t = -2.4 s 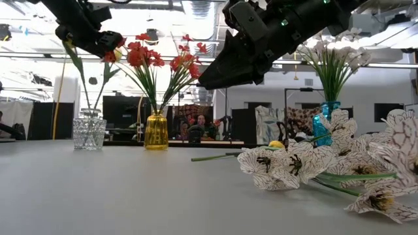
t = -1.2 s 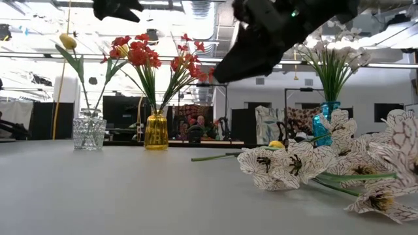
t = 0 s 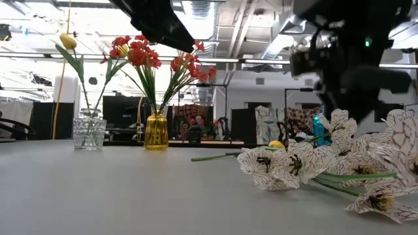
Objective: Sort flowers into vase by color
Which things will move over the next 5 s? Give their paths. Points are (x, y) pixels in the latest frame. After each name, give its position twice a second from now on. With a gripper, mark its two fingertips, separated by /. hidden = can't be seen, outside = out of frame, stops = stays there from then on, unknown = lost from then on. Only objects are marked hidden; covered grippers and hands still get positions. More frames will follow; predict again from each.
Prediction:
red flower bunch: (304, 148) (320, 142) (336, 136) (317, 110) (273, 70) (238, 34) (219, 12) (218, 9) (221, 7) (230, 6) (237, 4)
robot's left gripper: (191, 49)/(192, 44) (192, 47)/(193, 41) (192, 47)/(193, 41) (191, 47)/(192, 33) (187, 46)/(189, 22) (196, 34)/(202, 5) (201, 25)/outside (202, 22)/outside (208, 10)/outside (210, 1)/outside outside
robot's right gripper: (334, 143)/(327, 138) (357, 165)/(350, 159) (355, 161)/(354, 160) (310, 119)/(307, 118) (270, 78)/(266, 75) (221, 14)/(218, 9) outside outside outside outside outside

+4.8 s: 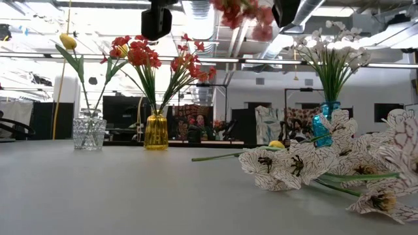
red flower bunch: (235, 5) (231, 5) (201, 20) (203, 39) (190, 31) (188, 30) (185, 37) (180, 46) (174, 53) (173, 53) (169, 53)
yellow glass vase: (156, 131) (156, 131) (156, 131) (156, 131) (156, 131) (156, 131) (156, 131) (156, 131) (141, 130) stops
robot's left gripper: outside outside (216, 17)/(216, 16) (206, 40)/(207, 40) (198, 14)/(198, 14) (194, 14)/(194, 14) (186, 30)/(186, 30) (182, 40)/(182, 40) (177, 53)/(178, 53) (176, 53)/(177, 53) (168, 50)/(168, 50)
robot's right gripper: outside outside outside (212, 4)/outside (217, 15)/(219, 3) (212, 26)/(215, 18) (211, 30)/(215, 22) (212, 31)/(215, 23) (212, 31)/(215, 23) (209, 35)/(213, 28) (209, 36)/(213, 29)

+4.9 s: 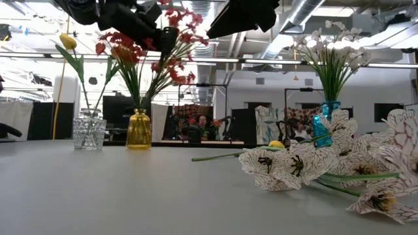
red flower bunch: (170, 53) (167, 54) (165, 55) (158, 70) (158, 72) (159, 73) (157, 74) (156, 74) stops
robot's left gripper: (170, 50)/(170, 51) (167, 53)/(168, 53) (166, 54)/(166, 54) (160, 68)/(161, 68) (161, 67)/(164, 68) (161, 56)/(168, 59) (158, 37)/(165, 39) (161, 20)/(165, 21) (174, 11)/(176, 5) (187, 12)/(190, 5) (233, 60)/(241, 56)
robot's right gripper: (209, 36)/(213, 29) (209, 36)/(213, 29) (209, 36)/(213, 29) (209, 36)/(213, 29) (209, 36)/(213, 29) (209, 36)/(213, 29) (209, 35)/(213, 29) (209, 36)/(213, 29) (220, 4)/(224, 1) outside (245, 4)/outside

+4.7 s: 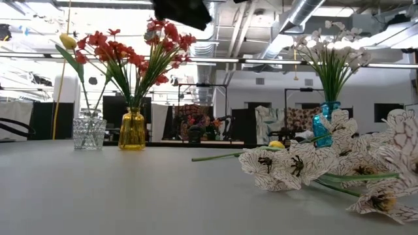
yellow tulip: (246, 152) (246, 152) (246, 152) (246, 152) (246, 152) (244, 152) (242, 152) (247, 116) (247, 53) (225, 10) hidden
robot's left gripper: (204, 27)/(208, 21) (241, 86)/(250, 84) (259, 112)/(265, 112) (242, 115)/(251, 117) (241, 137)/(252, 138) (237, 153)/(247, 155) (242, 153)/(244, 153) (249, 130)/(249, 130) (241, 53)/(241, 53) outside outside
robot's right gripper: outside outside outside outside outside outside outside outside outside (249, 1)/outside outside

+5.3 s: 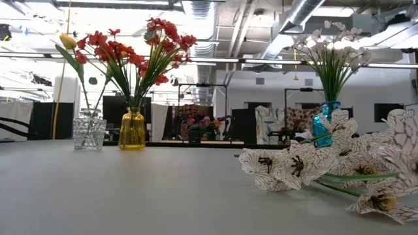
yellow tulip: hidden (197, 7) (192, 4) hidden (105, 10) (102, 30) (100, 39) (101, 45) (104, 50) (108, 50) (102, 52)
robot's left gripper: outside outside outside outside (113, 2)/(113, 2) (104, 32)/(104, 32) (101, 49)/(101, 49) (104, 57)/(104, 57) (103, 61)/(104, 61) (102, 59)/(108, 59) (98, 62)/(104, 62)

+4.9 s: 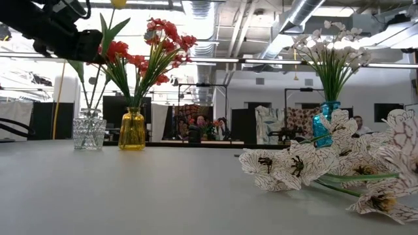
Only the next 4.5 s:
yellow tulip: (106, 50) (88, 61) (76, 60) (76, 62) (94, 63) (94, 63) (94, 63) (99, 66) stops
robot's left gripper: (100, 60)/(105, 61) (84, 78)/(91, 76) (78, 84)/(86, 81) (73, 89)/(79, 86) (72, 91)/(78, 88) (80, 62)/(85, 58) (83, 31)/(86, 27) outside outside (124, 27)/(124, 27)
robot's right gripper: outside outside outside outside outside outside outside outside (228, 4)/(225, 3) (259, 2)/(240, 10)

